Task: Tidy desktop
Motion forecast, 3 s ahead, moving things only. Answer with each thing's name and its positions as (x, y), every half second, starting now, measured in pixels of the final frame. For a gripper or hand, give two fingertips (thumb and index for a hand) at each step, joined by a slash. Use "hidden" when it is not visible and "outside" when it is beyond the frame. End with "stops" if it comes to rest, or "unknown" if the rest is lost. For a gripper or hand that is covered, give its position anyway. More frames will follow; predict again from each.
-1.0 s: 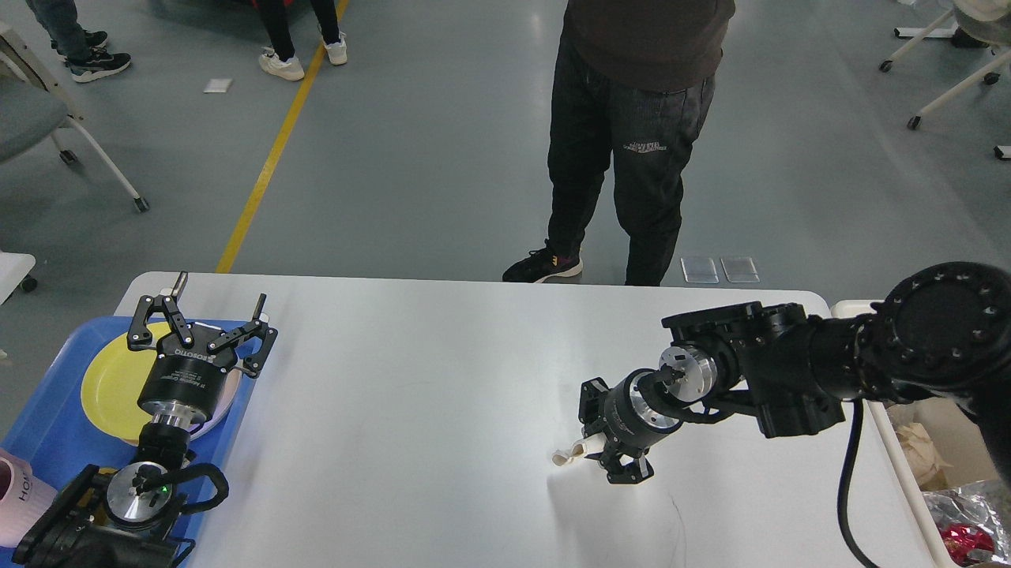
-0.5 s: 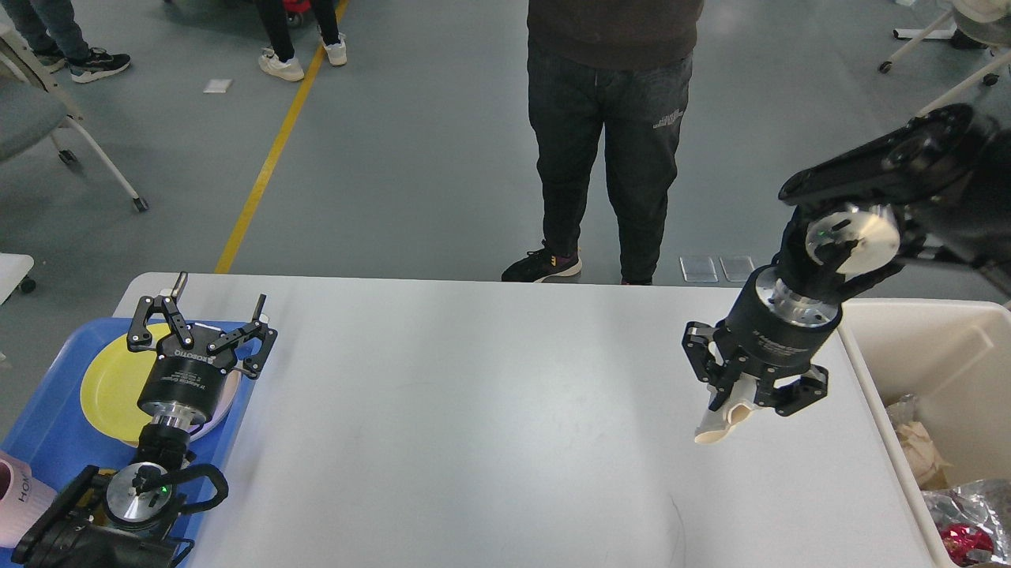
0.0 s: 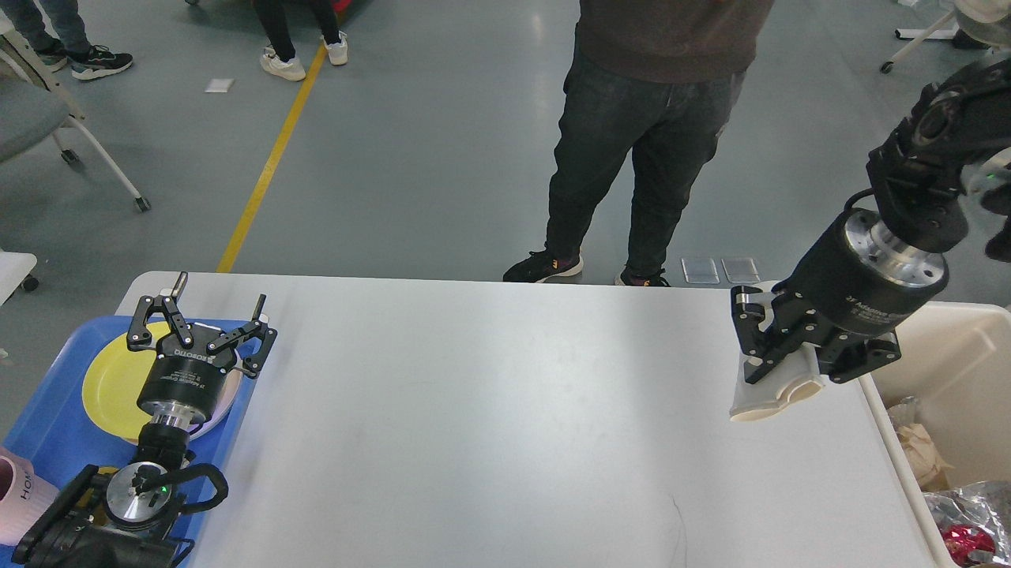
white paper cup: (777, 385) (983, 343) (1006, 469) (1006, 479) (992, 477) (940, 472) (947, 476)
human hand: outside outside (992, 107)/(1006, 98) (969, 232)/(980, 237) (995, 297)/(1004, 305) (936, 260)/(944, 269) outside
robot's right gripper: (763, 371)/(763, 371) (988, 333)/(988, 333) outside (994, 512)/(994, 512) (945, 481)/outside (954, 449)/outside (954, 273)/(912, 326)

